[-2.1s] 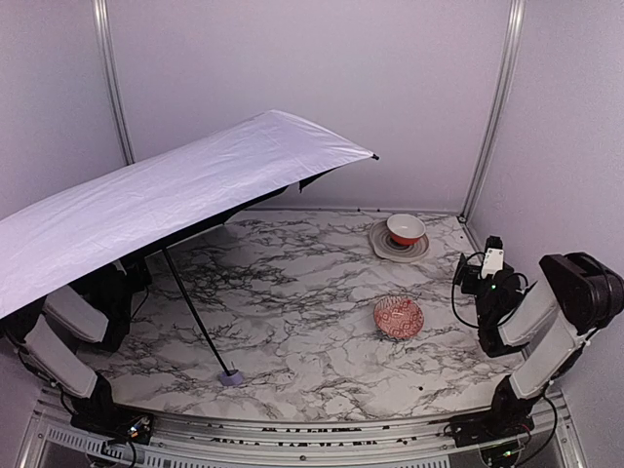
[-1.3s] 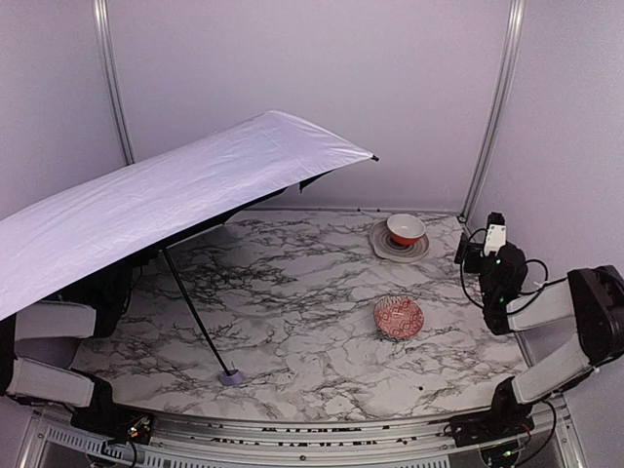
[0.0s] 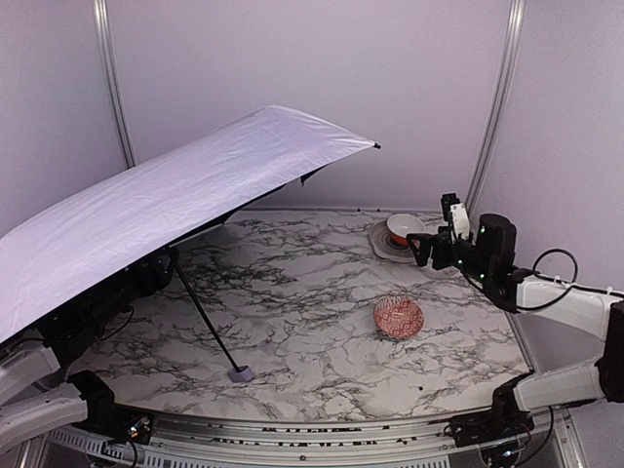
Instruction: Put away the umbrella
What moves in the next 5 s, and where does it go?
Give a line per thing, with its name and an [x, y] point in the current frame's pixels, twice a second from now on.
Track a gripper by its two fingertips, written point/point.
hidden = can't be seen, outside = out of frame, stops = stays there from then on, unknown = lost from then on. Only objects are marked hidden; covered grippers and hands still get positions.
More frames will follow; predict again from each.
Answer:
lavender umbrella: [166, 210] [166, 210] [173, 208] [211, 208] [258, 225] [291, 280] [300, 282] [290, 302] [297, 253] [302, 211] [300, 185]
robot's left gripper: [156, 260]/[177, 251] [176, 263]/[183, 261] [189, 269]/[190, 269] [213, 262]/[214, 262] [267, 258]/[269, 258] [299, 272]/[300, 273] [307, 273]/[308, 275] [306, 272]/[308, 274] [293, 285]/[308, 293] [306, 307]/[308, 308] [314, 310]/[315, 311]
robot's right gripper: [407, 237]/[437, 230] [406, 239]/[435, 233] [409, 240]/[438, 233] [371, 252]/[395, 236] [307, 243]/[319, 217] [282, 219]/[290, 197] [277, 223]/[279, 209] [275, 221]/[275, 219] [298, 194]/[300, 194] [308, 186]/[310, 186] [311, 182]/[325, 181]

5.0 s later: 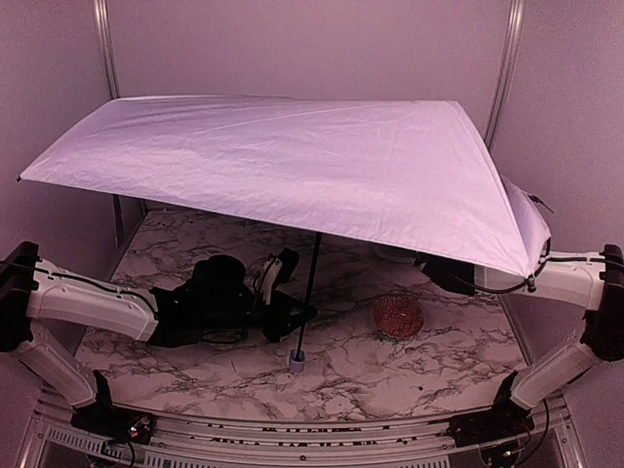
lavender umbrella: [300, 185] [297, 190] [303, 208] [308, 213] [309, 208] [310, 203] [311, 202] [312, 199] [313, 199] [315, 201] [315, 207]
robot's left gripper: [314, 310]/[315, 311] [318, 308]/[319, 308] [319, 310]/[321, 311] [321, 310]/[322, 311] [325, 305]/[326, 306] stops
robot's right gripper: [311, 182]/[325, 181] [319, 150]/[328, 151] [320, 140]/[330, 144] [335, 130]/[344, 134] [336, 133]/[345, 136] [329, 127]/[335, 129] [323, 130]/[329, 132] [323, 128]/[329, 130] [325, 128]/[327, 129] [325, 128]/[331, 128] [333, 125]/[338, 125]

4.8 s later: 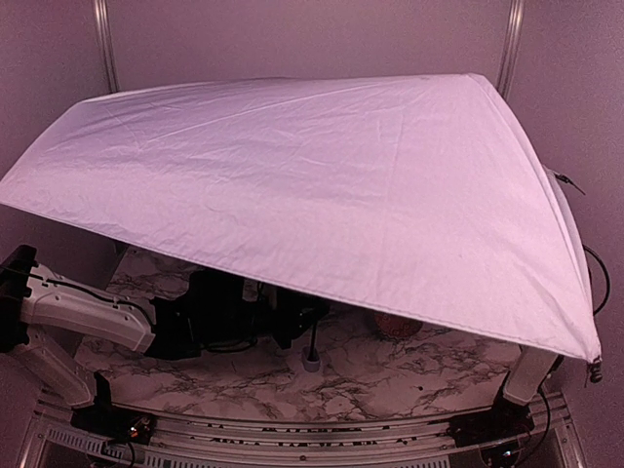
lavender umbrella: [316, 202] [312, 218] [312, 215] [309, 211] [304, 222] [303, 231] [302, 240] [302, 250] [294, 263] [286, 268] [284, 266]
robot's left gripper: [327, 307]/[328, 308] [328, 305]/[329, 306] [327, 302]/[329, 303] [327, 301]/[328, 302] [320, 297]/[322, 298] [317, 292]/[319, 293] [316, 291]/[318, 292] [310, 290]/[312, 292] [292, 282]/[293, 284] [283, 286]/[285, 288] [281, 285]/[283, 286]
robot's right gripper: [333, 125]/[338, 125] [335, 125]/[336, 125] [331, 127]/[333, 127] [331, 130]/[333, 130] [333, 133]/[345, 132] [320, 146]/[342, 144] [320, 131]/[336, 130] [321, 135]/[328, 135] [309, 153]/[315, 152] [299, 170]/[304, 168] [296, 176]/[301, 175]

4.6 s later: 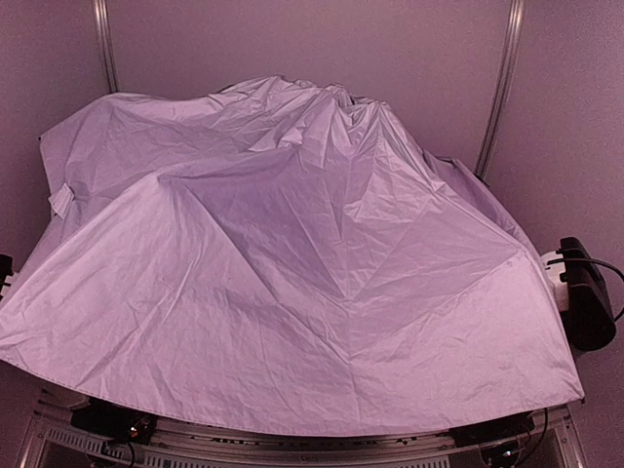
lavender umbrella: [285, 268] [284, 266] [284, 266] [287, 273] [290, 284] [317, 257] [348, 222] [347, 225] [348, 190] [337, 238] [325, 260]
robot's left gripper: [283, 286]/[285, 287] [281, 285]/[283, 286] [279, 288]/[281, 290] [278, 293]/[280, 294] [274, 307]/[277, 309] [260, 298]/[277, 311] [159, 254]/[188, 256] [126, 219]/[159, 214] [139, 173]/[172, 170] [183, 189]/[220, 197] [224, 213]/[260, 229]
robot's right gripper: [298, 171]/[304, 170] [295, 178]/[300, 176] [286, 187]/[291, 185] [283, 194]/[288, 192] [281, 211]/[287, 207] [306, 193]/[311, 191] [344, 168]/[349, 166] [335, 162]/[340, 160] [343, 95]/[347, 93] [307, 231]/[311, 227] [308, 245]/[312, 242]

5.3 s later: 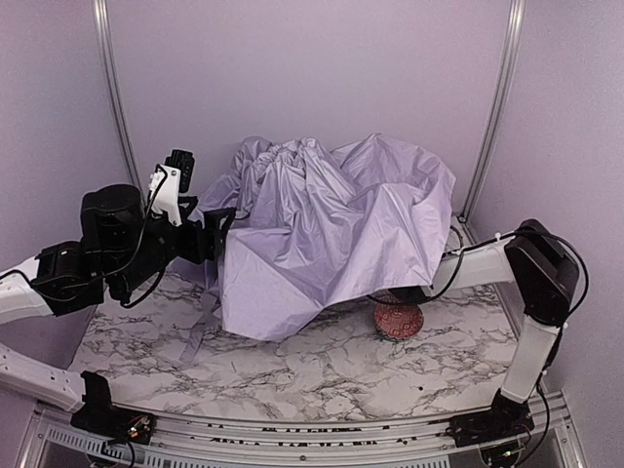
lavender umbrella: [326, 237] [324, 243] [329, 224] [339, 186] [349, 175] [354, 173] [365, 171] [365, 177] [364, 180] [333, 242] [306, 290]
robot's left gripper: [196, 201]/[233, 211] [192, 198]/[231, 215] [204, 221]/[238, 241] [227, 273]/[244, 294] [265, 302]/[281, 330] [285, 315]/[285, 316] [257, 302]/[257, 302] [259, 279]/[259, 279] [296, 250]/[296, 250] [288, 293]/[289, 298] [256, 321]/[272, 360]
robot's right gripper: [303, 211]/[306, 208] [305, 220]/[307, 215] [313, 207]/[314, 201] [327, 149]/[328, 143] [333, 145]/[335, 139] [335, 144]/[337, 138] [362, 126]/[364, 119] [334, 160]/[335, 152] [348, 138]/[350, 130] [329, 212]/[330, 205] [317, 270]/[318, 264]

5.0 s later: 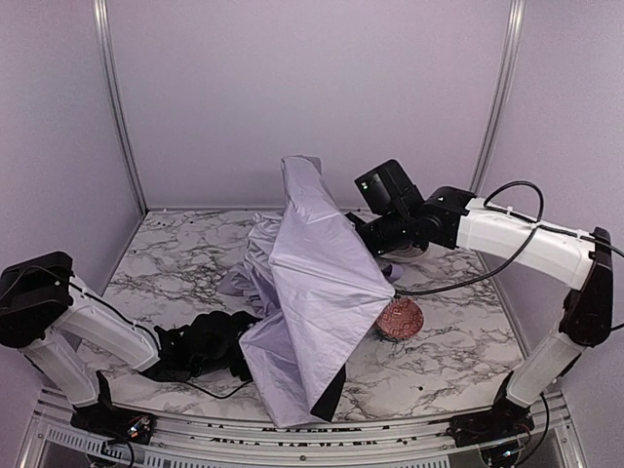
lavender umbrella: [307, 289] [290, 316] [279, 325] [288, 326] [287, 328] [286, 330] [289, 329] [291, 326] [283, 327] [280, 328] [280, 331]
robot's left gripper: [259, 322]/[274, 359] [235, 313]/[260, 353] [226, 321]/[251, 360] [226, 320]/[254, 356] [193, 302]/[229, 320] [208, 276]/[239, 299] [252, 280]/[272, 329] [273, 303]/[278, 320] [258, 310]/[258, 311] [253, 318]/[254, 319] [258, 328]/[259, 329]
robot's right gripper: [319, 265]/[319, 259] [305, 304]/[305, 299] [295, 330]/[296, 315] [307, 331]/[311, 296] [294, 331]/[298, 299] [292, 337]/[295, 304] [292, 339]/[295, 306] [291, 334]/[296, 301] [320, 338]/[325, 302] [331, 311]/[330, 266] [294, 331]/[290, 305]

